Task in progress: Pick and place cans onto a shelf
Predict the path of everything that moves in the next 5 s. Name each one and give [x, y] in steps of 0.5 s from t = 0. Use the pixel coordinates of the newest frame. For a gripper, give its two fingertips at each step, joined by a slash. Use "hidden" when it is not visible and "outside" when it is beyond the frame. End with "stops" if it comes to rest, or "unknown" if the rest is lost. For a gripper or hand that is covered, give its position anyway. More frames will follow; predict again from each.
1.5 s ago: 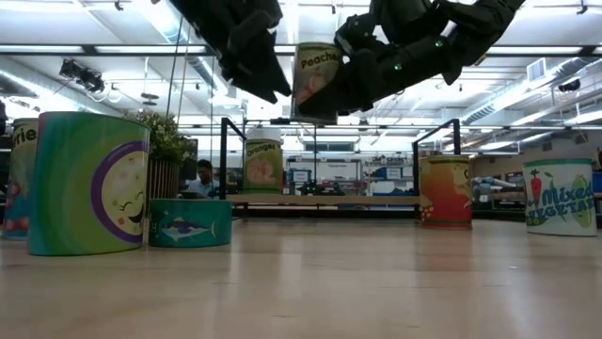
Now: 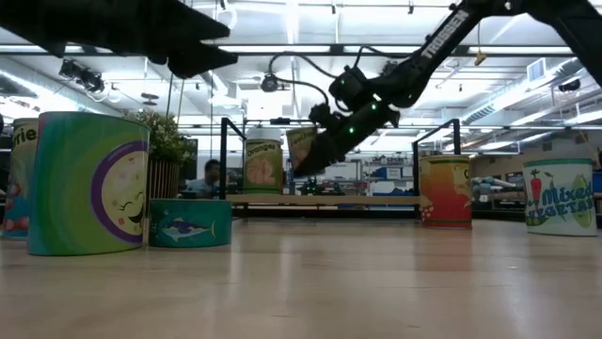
peaches can: [305, 152] [309, 161] [308, 170] [307, 170] [306, 170] [306, 170] [300, 170] stops
green oranges can: [262, 167] [262, 167] [262, 167] [262, 167] [262, 167] [262, 167] [262, 167] [262, 167] [262, 167] [259, 167] [250, 167]
robot's left gripper: [237, 58]/[229, 30] [223, 55]/[210, 25] [223, 59]/[210, 27] [223, 62]/[210, 31] [222, 66]/[209, 35] [221, 72]/[212, 42] [221, 72]/[212, 41] [220, 79]/[214, 51] [219, 83]/[214, 53] [219, 81]/[214, 51] [202, 100]/[207, 84]
robot's right gripper: [295, 172]/[302, 170] [301, 184]/[308, 185] [303, 186]/[311, 187] [289, 161]/[296, 163] [293, 137]/[297, 140] [330, 155]/[333, 149] [318, 165]/[325, 157] [312, 153]/[317, 148] [285, 158]/[291, 153] [272, 157]/[280, 154] [302, 138]/[304, 135]

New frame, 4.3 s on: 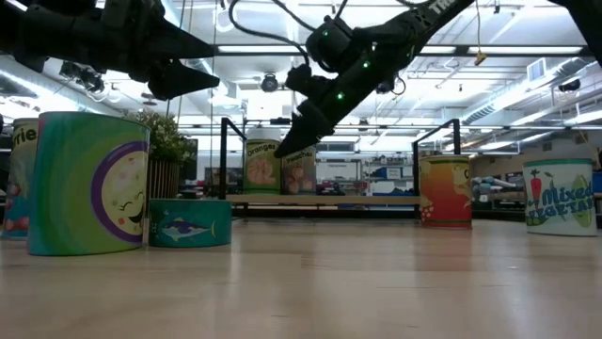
green oranges can: [262, 167] [254, 167] [246, 167] [246, 167] [247, 167] [252, 167] stops
robot's left gripper: [219, 81]/[214, 51] [217, 81]/[212, 50] [186, 123]/[205, 118] [186, 154]/[208, 141] [202, 170]/[221, 158] [214, 172]/[231, 161] [222, 165]/[237, 152] [206, 157]/[218, 149] [190, 139]/[189, 131] [141, 90]/[120, 64] [40, 144]/outside
robot's right gripper: [275, 155]/[283, 152] [284, 149]/[290, 145] [318, 137]/[319, 134] [321, 125]/[319, 123] [318, 117]/[314, 117] [318, 117]/[314, 117] [318, 117]/[314, 117] [321, 117]/[315, 118] [322, 119]/[314, 118] stops

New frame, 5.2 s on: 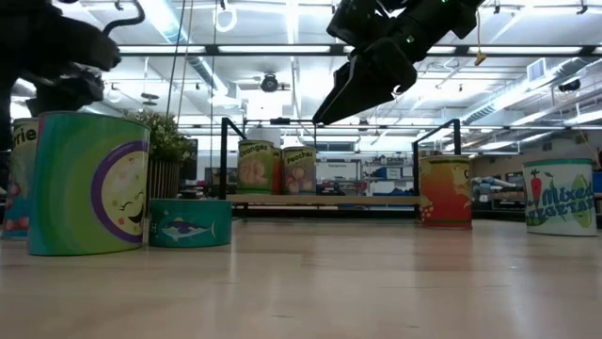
blue cherries can: [33, 179] [37, 178] hidden [216, 135] [300, 138] [302, 152] [304, 167] [306, 167] [307, 168] [296, 168] [293, 168]
robot's left gripper: [52, 157]/outside [79, 175]/outside [90, 176]/[37, 175] [215, 136]/[206, 138] [291, 138]/[298, 142] [292, 162]/[301, 166] [290, 161]/[300, 166] [289, 145]/[299, 153] [283, 101]/[290, 103] [277, 77]/[281, 73] [264, 93]/[266, 89]
robot's right gripper: [322, 122]/[315, 121] [320, 118]/[313, 119] [329, 105]/[321, 107] [322, 113]/[317, 113] [366, 115]/[360, 115] [380, 115]/[373, 117] [377, 110]/[369, 114] [374, 108]/[368, 112] [334, 141]/[341, 134] [321, 157]/[333, 147] [324, 157]/[335, 146]

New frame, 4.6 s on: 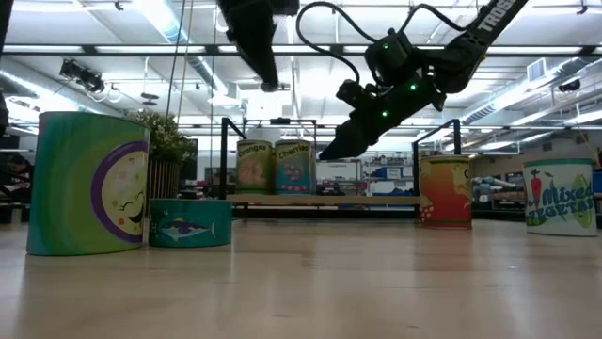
red and yellow corn can: [445, 192] [445, 192] [445, 192] [445, 192] [445, 192] [446, 192] [443, 191] [420, 179] [351, 147] [340, 162] [342, 168]
robot's left gripper: [273, 87]/[276, 84] [261, 97]/[262, 93] [205, 113]/[194, 97] [122, 132]/[92, 108] [111, 135]/[85, 117] [117, 134]/[92, 119] [122, 133]/[100, 120] [160, 116]/[147, 111] [170, 111]/[160, 109] stops
robot's right gripper: [320, 158]/[332, 148] [324, 158]/[335, 147] [318, 154]/[323, 147] [323, 136]/[321, 135] [386, 177]/[378, 168] [432, 187]/[408, 183] [457, 189]/[431, 186] [420, 167]/[416, 169] [338, 139]/[339, 140] [337, 157]/[343, 159] [330, 154]/[342, 157]

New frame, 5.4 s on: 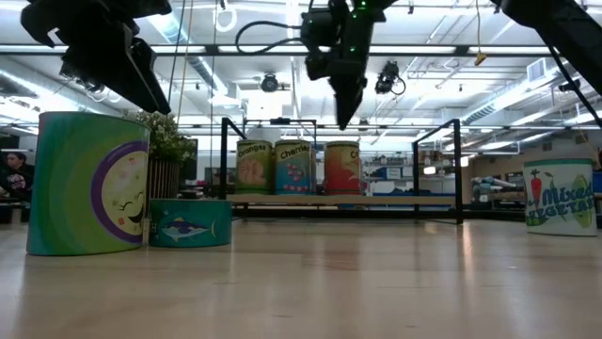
red and yellow corn can: [342, 168] [342, 168] [340, 168] [322, 167] [322, 167] [322, 167] [322, 167] [322, 167] [323, 167] stops
robot's left gripper: [168, 113]/[157, 110] [164, 116]/[151, 110] [163, 116]/[150, 111] [162, 117]/[149, 111] [160, 118]/[146, 112] [163, 140]/[171, 152] [195, 176]/[204, 179] [211, 175]/[215, 173] [224, 165]/[226, 163] [235, 165]/[236, 164] [228, 159]/[230, 158]
robot's right gripper: [339, 124]/[342, 130] [372, 146]/[359, 144] [358, 169]/[341, 161] [343, 168]/[333, 163] [364, 154]/[356, 153] [345, 116]/[340, 121] [360, 133]/[353, 134] [373, 126]/[365, 128] [372, 132]/[365, 134] [368, 131]/[362, 133] [357, 147]/[352, 145]

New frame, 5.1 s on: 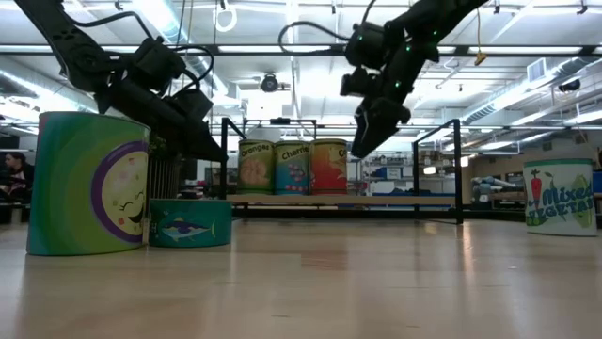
robot's right gripper: [358, 157]/[352, 155] [361, 168]/[354, 163] [347, 160]/[343, 159] [326, 163]/[324, 163] [328, 163]/[330, 164] [329, 164]/[344, 167] [328, 154]/[343, 161] [360, 141]/[353, 142] [365, 168]/[349, 163] [341, 163]/[334, 161] [337, 161]/[344, 165]

